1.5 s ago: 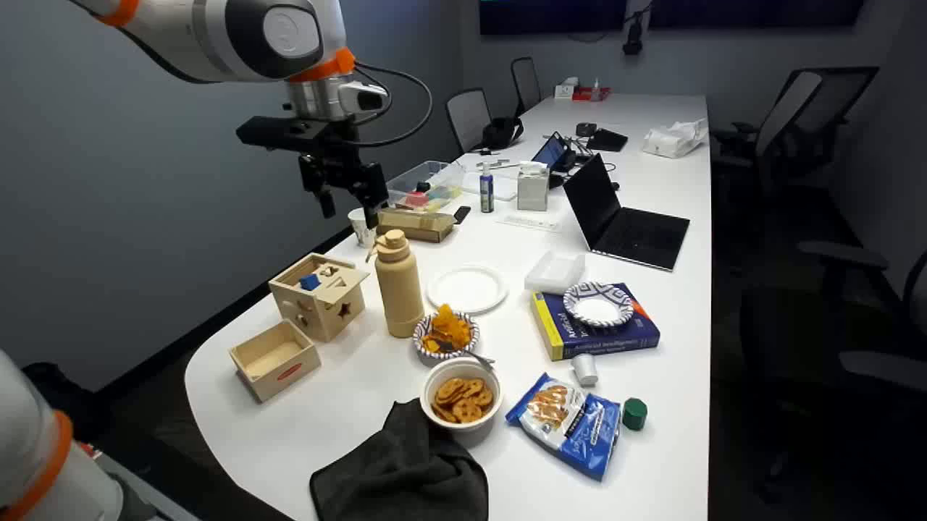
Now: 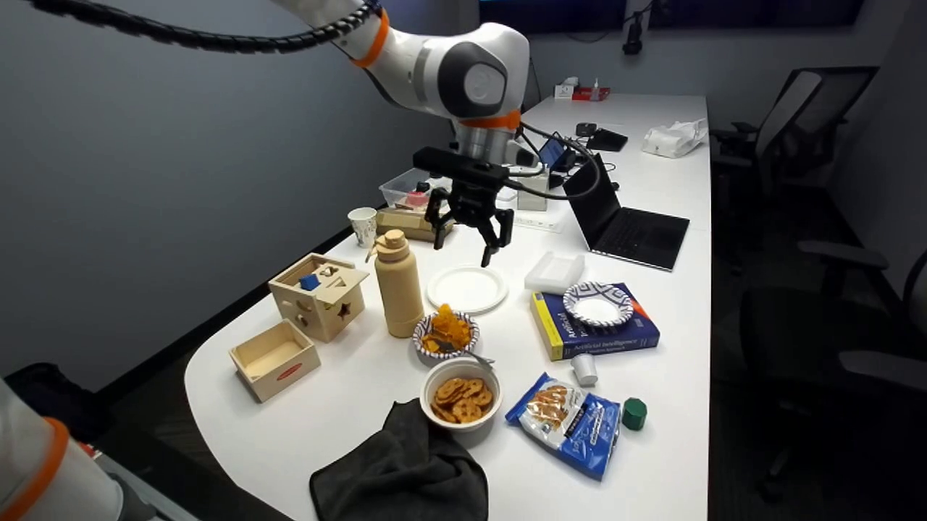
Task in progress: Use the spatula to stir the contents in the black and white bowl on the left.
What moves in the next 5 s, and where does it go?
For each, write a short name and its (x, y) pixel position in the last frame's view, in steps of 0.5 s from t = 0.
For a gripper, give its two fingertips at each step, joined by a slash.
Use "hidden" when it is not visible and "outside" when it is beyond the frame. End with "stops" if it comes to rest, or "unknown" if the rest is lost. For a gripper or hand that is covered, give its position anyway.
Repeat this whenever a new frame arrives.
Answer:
gripper: (485, 266)/(441, 251) (501, 324)/(461, 301) (493, 356)/(459, 325) (483, 362)/(454, 325) (484, 377)/(458, 338) (483, 375)/(460, 336) (480, 372)/(458, 333) (477, 373)/(455, 335) (476, 373)/(455, 335) (485, 373)/(464, 334) (500, 369)/(479, 331)

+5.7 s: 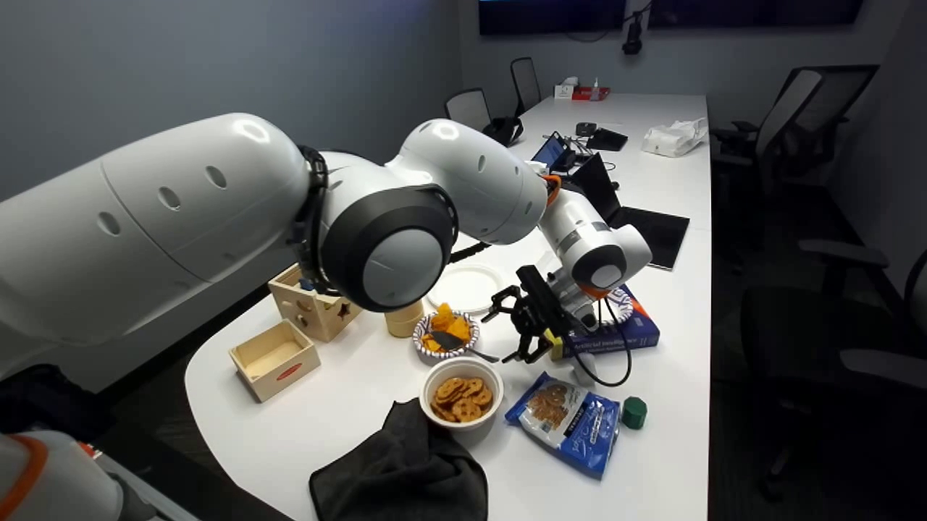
small metal spatula: (462, 347) (462, 347) (461, 345) (460, 337) (458, 336) (456, 335) (455, 332) (450, 324) (448, 321) stops
gripper: (504, 362)/(484, 326) (491, 368)/(472, 331) (479, 367)/(462, 330) (466, 362)/(457, 341) (455, 351)/(452, 346) (449, 343)/(448, 339) (445, 338)/(444, 335) (444, 327)/(443, 325) (445, 320)/(445, 318) (451, 314)/(450, 312) (442, 312)/(441, 310)

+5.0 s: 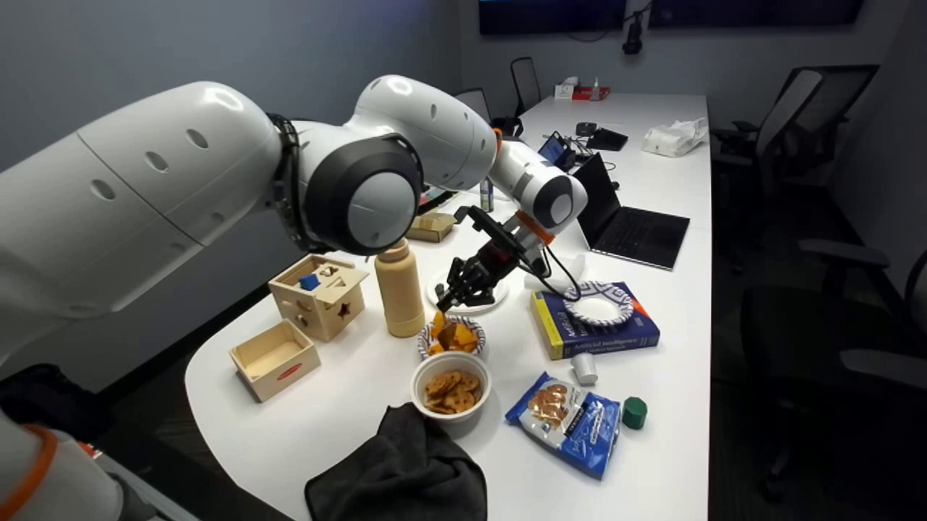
small metal spatula: (443, 321) (439, 319) (441, 317) (443, 316) (445, 314) (450, 305) (456, 301) (451, 306) (442, 309) (441, 305) (452, 305)
gripper: (442, 312)/(441, 310) (436, 308)/(436, 307) (456, 303)/(455, 302) (462, 306)/(461, 305) (438, 311)/(437, 310) (442, 303)/(441, 303) (452, 295)/(451, 294) (449, 305)/(448, 304) (435, 308)/(433, 307) (432, 302)/(431, 301) (446, 301)/(445, 300)

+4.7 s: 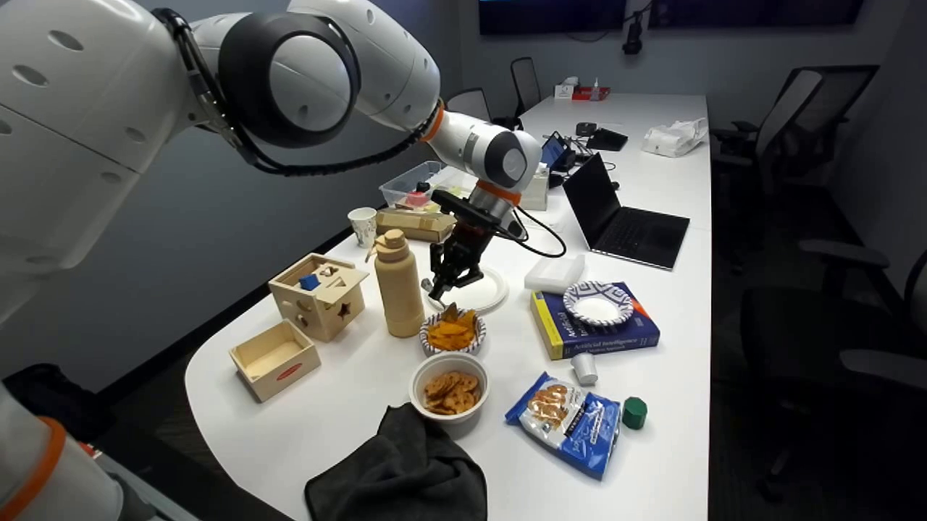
gripper: (435, 300)/(434, 299) (450, 303)/(449, 303) (444, 307)/(442, 306) (430, 312)/(429, 311) (426, 307)/(425, 306) (432, 304)/(431, 304) (441, 306)/(440, 305) (436, 311)/(435, 311) (431, 317)/(430, 316) (443, 311)/(442, 311) (442, 320)/(441, 319)

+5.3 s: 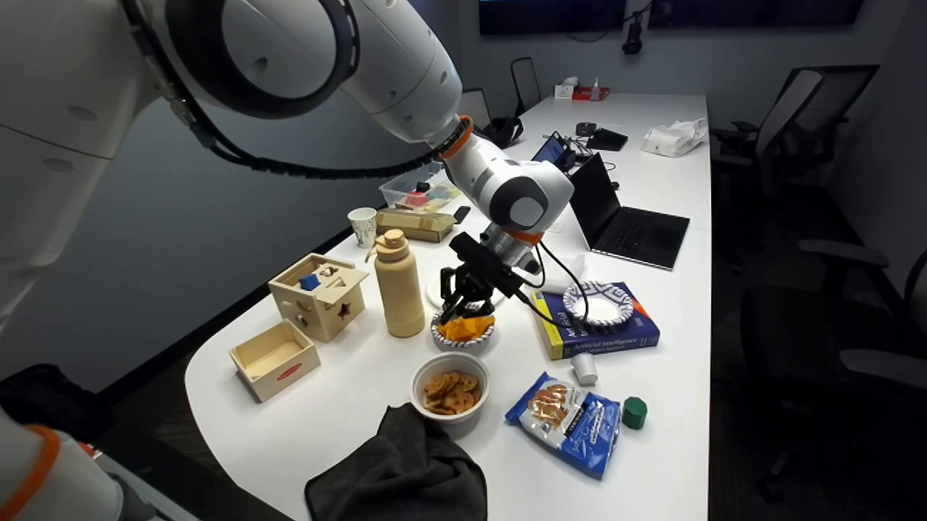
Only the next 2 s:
small metal spatula: (456, 317) (459, 324) (464, 332) stops
gripper: (443, 325)/(442, 324) (447, 334)/(446, 333) (455, 342)/(454, 341) (461, 348)/(459, 347) (471, 353)/(454, 345)

